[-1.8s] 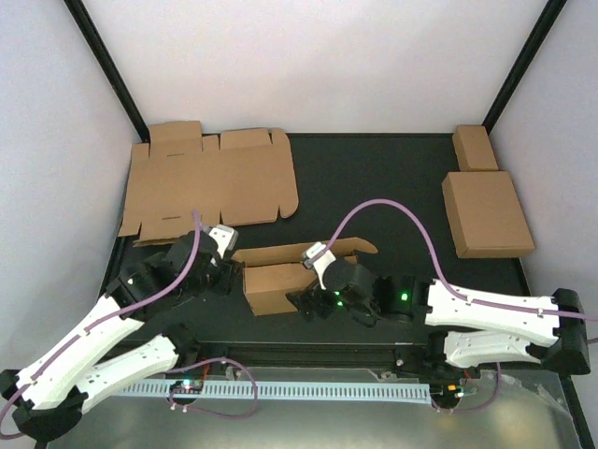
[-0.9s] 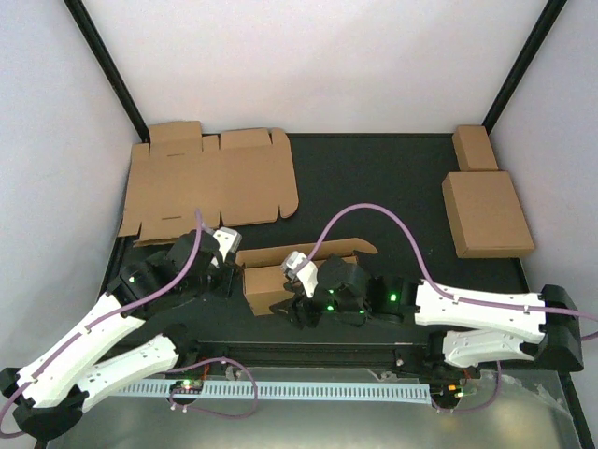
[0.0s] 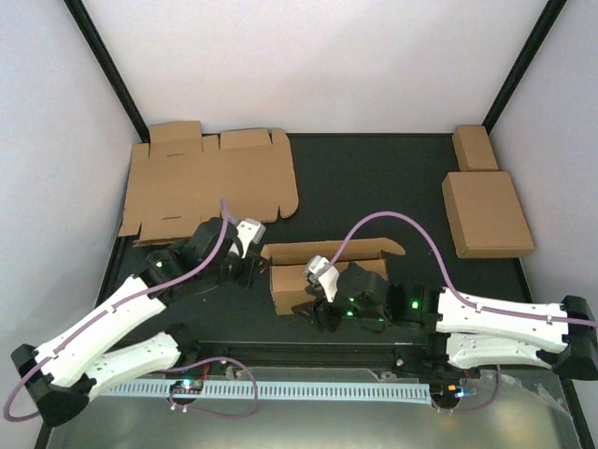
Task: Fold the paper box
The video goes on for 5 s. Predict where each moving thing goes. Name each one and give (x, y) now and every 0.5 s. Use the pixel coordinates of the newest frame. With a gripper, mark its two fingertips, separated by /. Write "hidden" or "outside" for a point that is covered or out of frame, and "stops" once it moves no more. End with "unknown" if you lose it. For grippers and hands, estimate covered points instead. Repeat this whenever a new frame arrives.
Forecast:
brown cardboard box with tabbed lid: (330, 277) (341, 275) (340, 271) (338, 259) stops
robot's left gripper: (266, 263)/(266, 263) (278, 254)/(278, 254) (277, 254)/(278, 254) (277, 252)/(278, 252) (279, 251)/(280, 251) (276, 248)/(279, 249) (262, 247)/(283, 252) (239, 244)/(271, 247) (241, 239)/(270, 248) (244, 240)/(274, 247) (250, 247)/(282, 252)
robot's right gripper: (293, 309)/(307, 290) (298, 306)/(313, 290) (293, 298)/(303, 287) (296, 280)/(302, 274) (298, 279)/(305, 273) (322, 261)/(330, 255) (337, 252)/(338, 252) (341, 248)/(341, 248) (337, 245)/(337, 245) (343, 249)/(343, 249) (345, 251)/(345, 251)

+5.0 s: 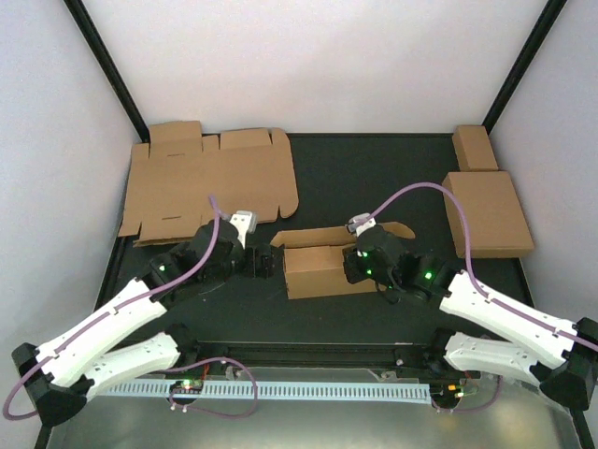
robot's left gripper: (251, 247)/(283, 253) (254, 250)/(285, 257) (263, 252)/(285, 257) (260, 246)/(280, 250) (264, 249)/(281, 254) (291, 286)/(304, 292) (305, 289)/(317, 298) (316, 282)/(328, 293) (319, 278)/(331, 289) stops
robot's right gripper: (345, 251)/(345, 251) (344, 250)/(344, 250) (343, 250)/(343, 250) (334, 254)/(335, 254) (329, 250)/(329, 250) (331, 191)/(331, 191) (318, 208)/(318, 208) (327, 216)/(327, 216) (327, 231)/(327, 231) (317, 221)/(317, 221) (313, 199)/(313, 199)

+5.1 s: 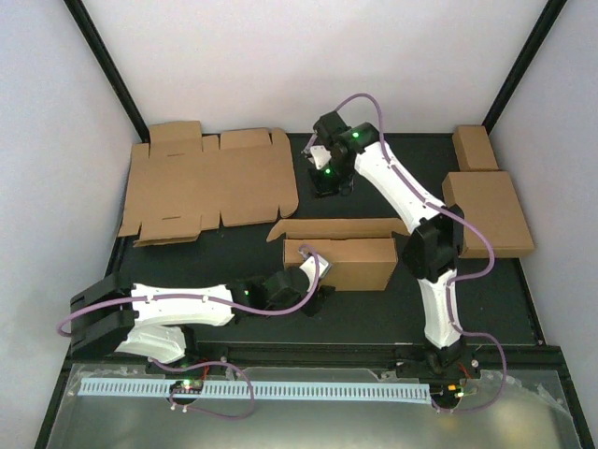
brown cardboard box with tabbed lid: (340, 255) (340, 256) (342, 266) (342, 266) (342, 265) (341, 272) (326, 303) (322, 310) stops
robot's left gripper: (321, 278)/(334, 289) (321, 278)/(334, 289) (322, 279)/(334, 290) (322, 280)/(334, 291) (321, 280)/(333, 291) (302, 276)/(317, 288) (253, 239)/(274, 249) (246, 234)/(269, 244) (258, 266)/(278, 275) (266, 273)/(285, 281) (268, 272)/(287, 280)
robot's right gripper: (314, 197)/(314, 197) (319, 235)/(319, 235) (318, 244)/(318, 244) (319, 224)/(319, 224) (342, 186)/(343, 185) (359, 175)/(367, 173) (367, 194)/(393, 188) (351, 236)/(382, 226) (343, 271)/(356, 268) (335, 269)/(335, 269) (338, 267)/(338, 267)

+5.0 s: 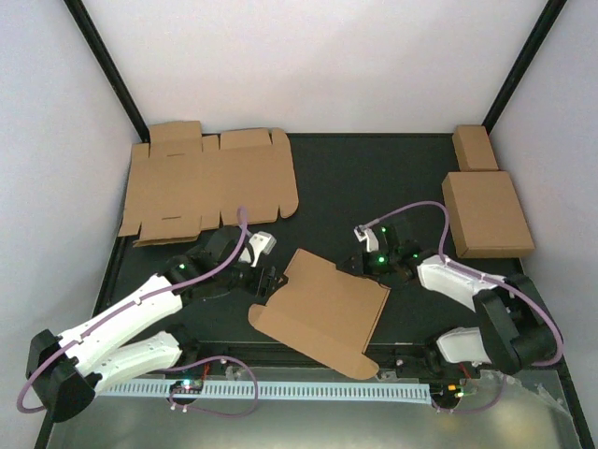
brown cardboard box with tabbed lid: (321, 311) (322, 310) (324, 304) (329, 294) (339, 275) (353, 247) stops
robot's left gripper: (268, 272)/(287, 280) (269, 273)/(288, 281) (277, 270)/(293, 279) (290, 304)/(300, 314) (305, 318)/(311, 333) (314, 305)/(325, 318) (330, 276)/(342, 287) (331, 263)/(343, 273) (345, 260)/(356, 270) (343, 260)/(356, 271) (313, 258)/(332, 276)
robot's right gripper: (337, 266)/(337, 266) (339, 266)/(339, 266) (340, 261)/(340, 261) (345, 253)/(345, 253) (350, 245)/(350, 245) (353, 246)/(353, 246) (355, 227)/(355, 227) (346, 231)/(347, 231) (333, 232)/(334, 232) (332, 226)/(332, 226) (337, 226)/(337, 226)

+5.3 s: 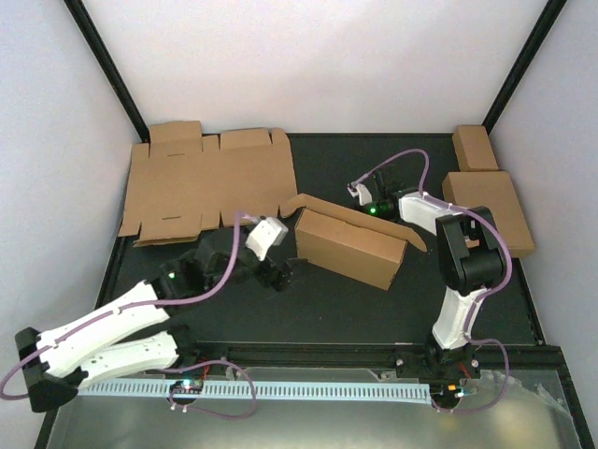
robot's left gripper: (279, 234)/(306, 260) (246, 199)/(275, 212) (255, 186)/(280, 198) (278, 188)/(299, 203) (284, 189)/(301, 201) (291, 193)/(304, 203) (286, 201)/(298, 208) (290, 208)/(295, 210) (296, 209)/(297, 210) (294, 218)/(295, 218) (295, 219)/(296, 219)

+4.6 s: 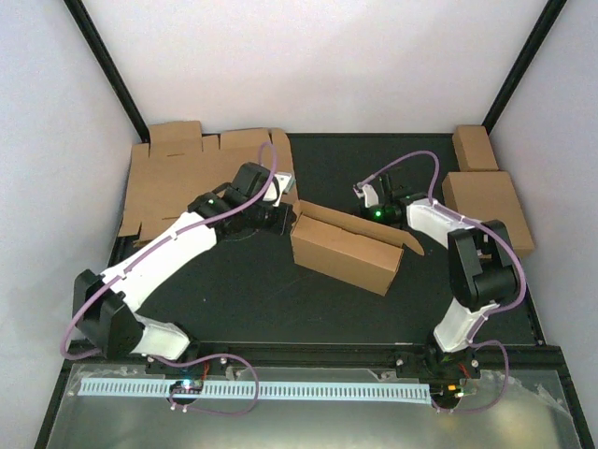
robot's right gripper: (343, 224)/(344, 224) (345, 222)/(345, 222) (359, 209)/(362, 209) (382, 212)/(402, 213) (385, 229)/(416, 231) (390, 235)/(422, 240) (393, 244)/(425, 250) (392, 246)/(423, 253) (392, 249)/(423, 254) (386, 253)/(416, 258) (391, 255)/(422, 261)

